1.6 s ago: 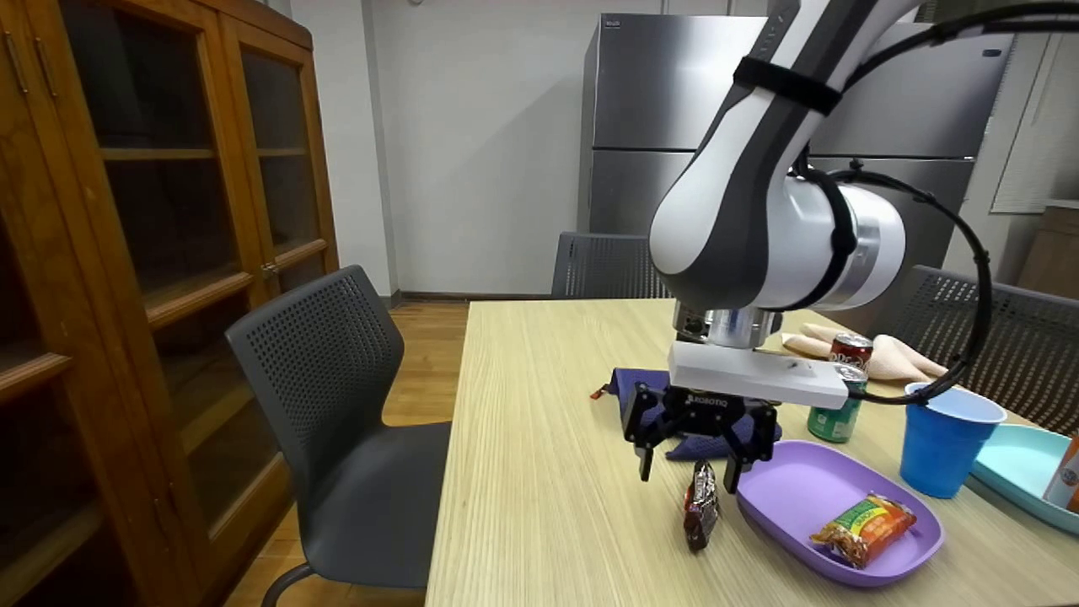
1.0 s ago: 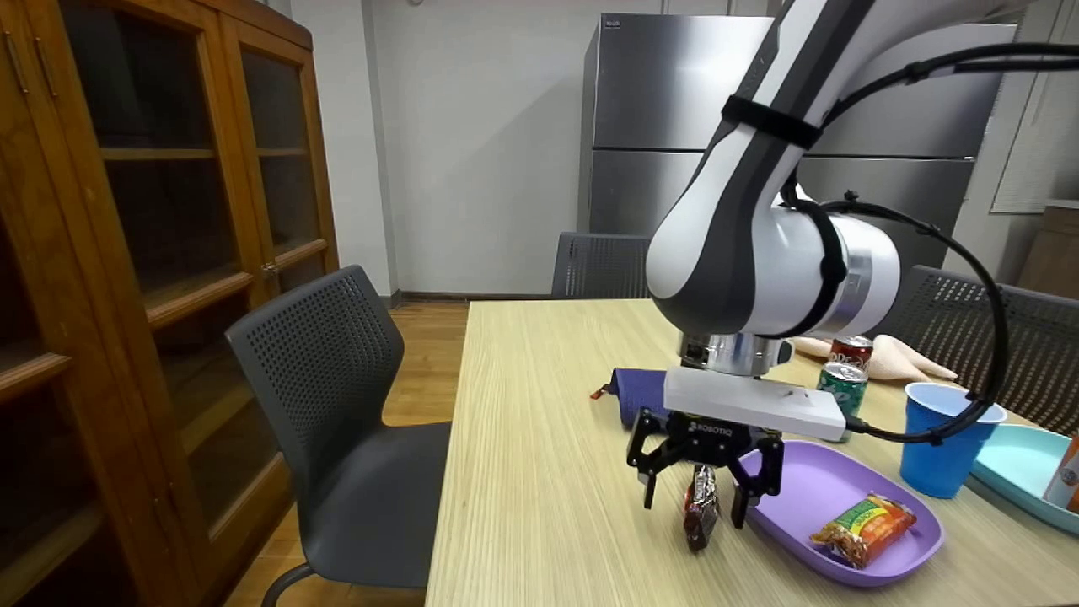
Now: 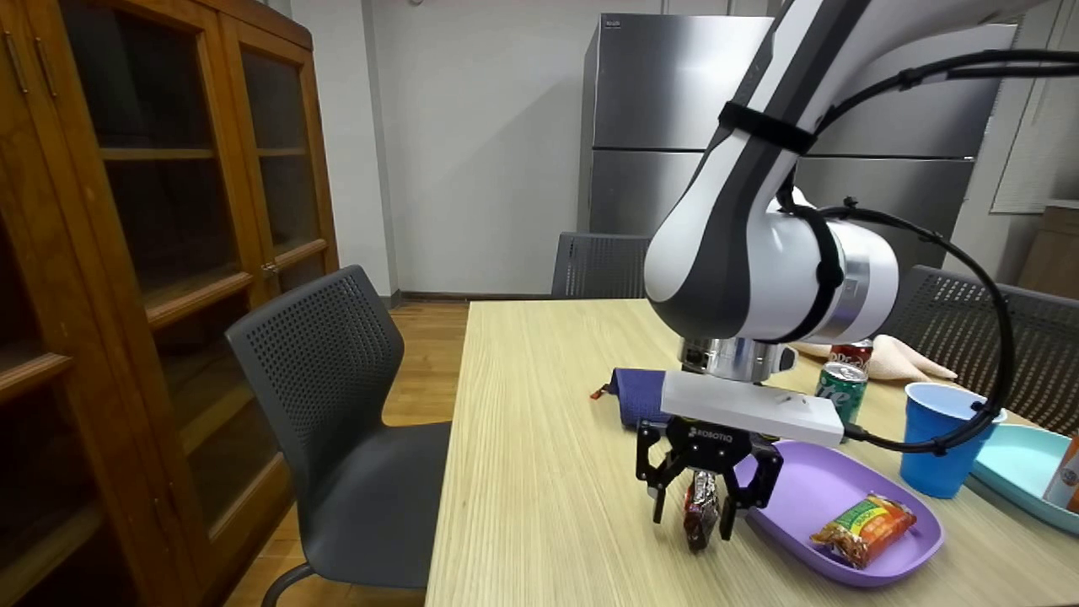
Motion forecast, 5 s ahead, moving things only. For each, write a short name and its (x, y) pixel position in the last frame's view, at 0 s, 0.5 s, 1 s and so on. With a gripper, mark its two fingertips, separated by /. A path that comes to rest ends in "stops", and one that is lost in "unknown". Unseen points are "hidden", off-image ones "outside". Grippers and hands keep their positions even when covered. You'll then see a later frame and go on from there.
dark wrapped candy bar: (701, 506) (696, 505) (690, 492) (681, 462) (687, 441) (720, 439) (765, 452) (798, 457) (828, 464) (834, 482) (821, 496)
gripper: (722, 531)/(658, 518) (698, 533)/(679, 529) (696, 532)/(678, 529) (677, 499)/(660, 495) (680, 462)/(663, 458) (715, 468)/(697, 461) (762, 481)/(743, 472) (794, 481)/(777, 469) (823, 489)/(806, 476) (830, 505)/(813, 492) (821, 512)/(796, 493)

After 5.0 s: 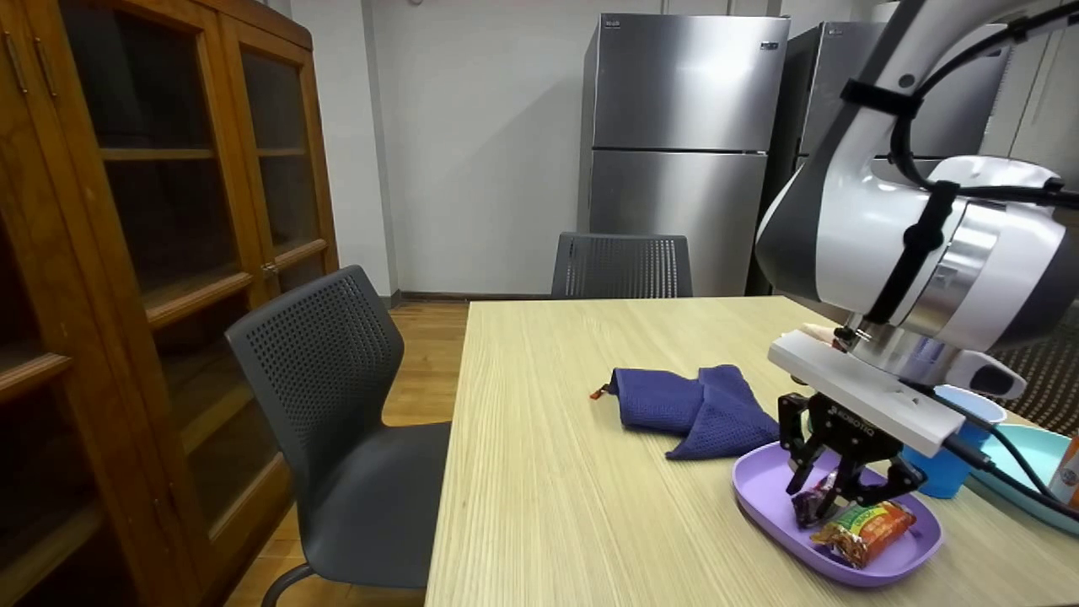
gripper: (821, 512)/(796, 493) (823, 496)/(755, 448) (834, 448)/(757, 398) (856, 420)/(778, 373) (857, 420)/(779, 374) (857, 420)/(779, 374) (858, 421)/(781, 375) (860, 381)/(787, 345) (881, 379)/(810, 347) (893, 382)/(822, 354) (879, 377)/(810, 352)

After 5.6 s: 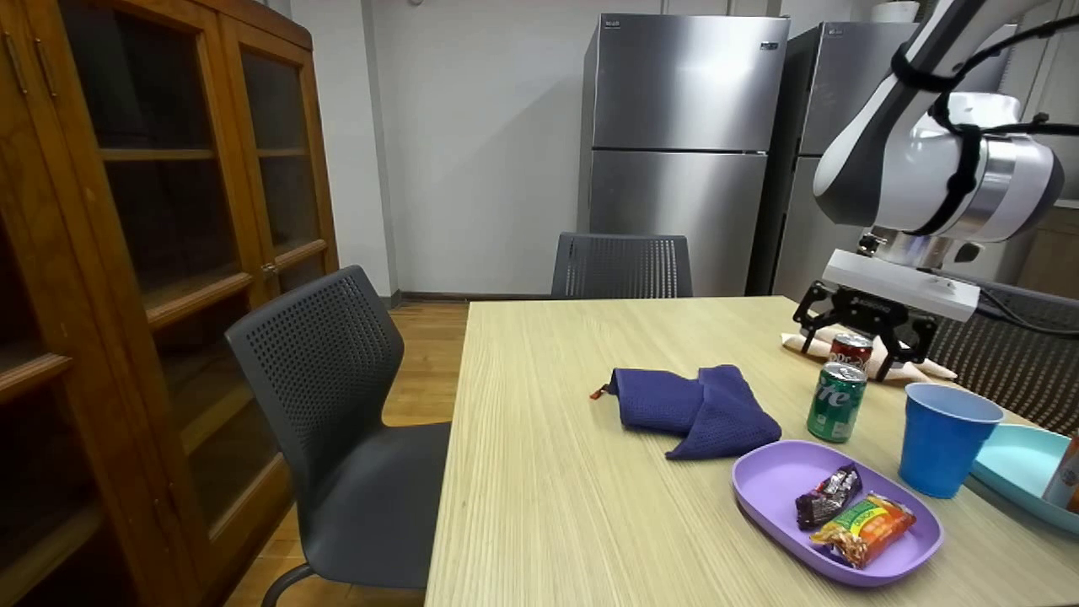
green Sprite can: (836, 403) (836, 403) (836, 403) (836, 403) (835, 402) (835, 401) (836, 400) (839, 385) (850, 366) (891, 355) (938, 359)
gripper: (876, 377)/(807, 354) (879, 383)/(811, 359) (879, 391)/(811, 367) (877, 397)/(809, 373) (862, 397)/(816, 381) (862, 397)/(816, 381) (863, 395)/(818, 378) (866, 382)/(821, 365) (878, 364)/(833, 347) (919, 354)/(873, 335) (971, 356)/(921, 336)

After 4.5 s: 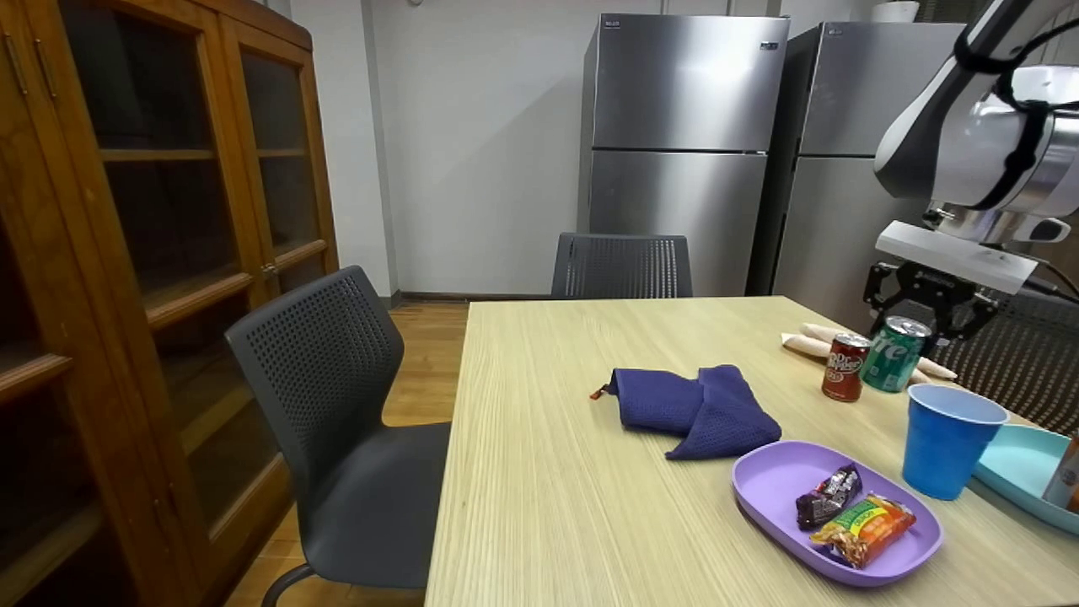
green Sprite can: (894, 354) (941, 359) (987, 371) (1019, 383) (1040, 395) (1045, 408) (1043, 416) stops
gripper: (922, 353)/(876, 335) (975, 356)/(925, 336) (1023, 368)/(968, 347) (1069, 379)/(1006, 360) outside/(1016, 374) outside/(1023, 386) outside/(1020, 395) outside/(1020, 402) outside/(1025, 403) outside/(1025, 403) outside/(1009, 393)

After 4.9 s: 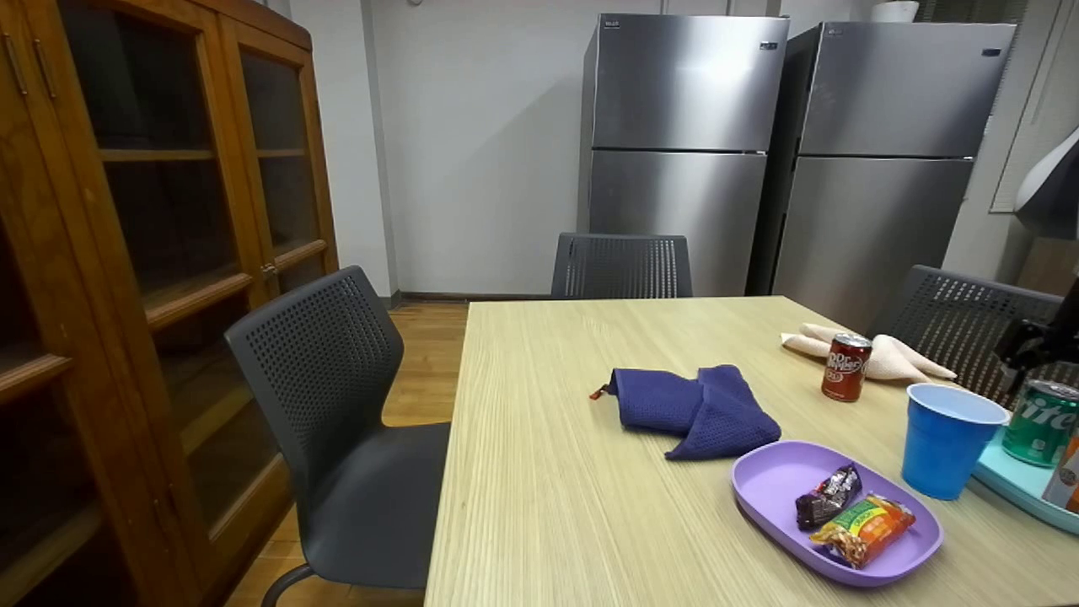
gripper: outside/(1013, 396) outside/(1007, 383) outside/(1001, 362) (1018, 353)/(947, 337) (982, 331)/(914, 312) (983, 331)/(915, 313) (978, 334)/(911, 315) (944, 337)/(879, 320) (927, 341)/(864, 324) (914, 337)/(853, 321) (897, 343)/(837, 329)

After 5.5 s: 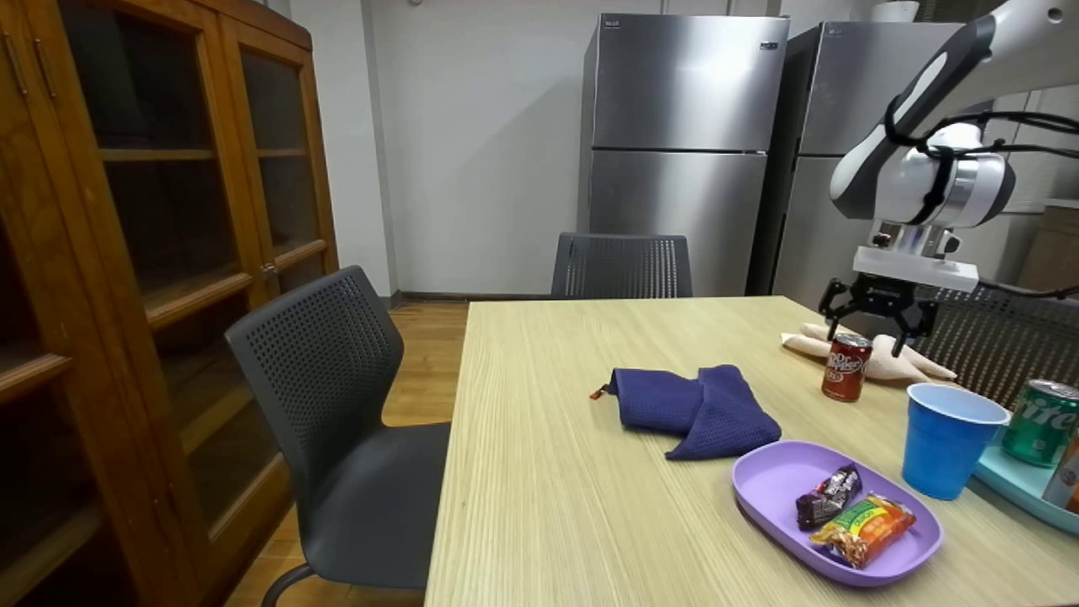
red Dr Pepper can: (846, 368) (846, 368) (849, 368) (860, 362) (873, 355) (892, 354) (915, 359) (940, 371) (972, 380) (988, 390) (993, 398)
gripper: (892, 355)/(833, 342) (888, 358)/(829, 345) (874, 362)/(833, 353) (876, 362)/(836, 353) (894, 351)/(853, 343) (921, 346)/(877, 338) (943, 353)/(894, 343) (971, 370)/(919, 356) (1007, 375)/(951, 360) (1020, 386)/(962, 370) (1030, 397)/(970, 379)

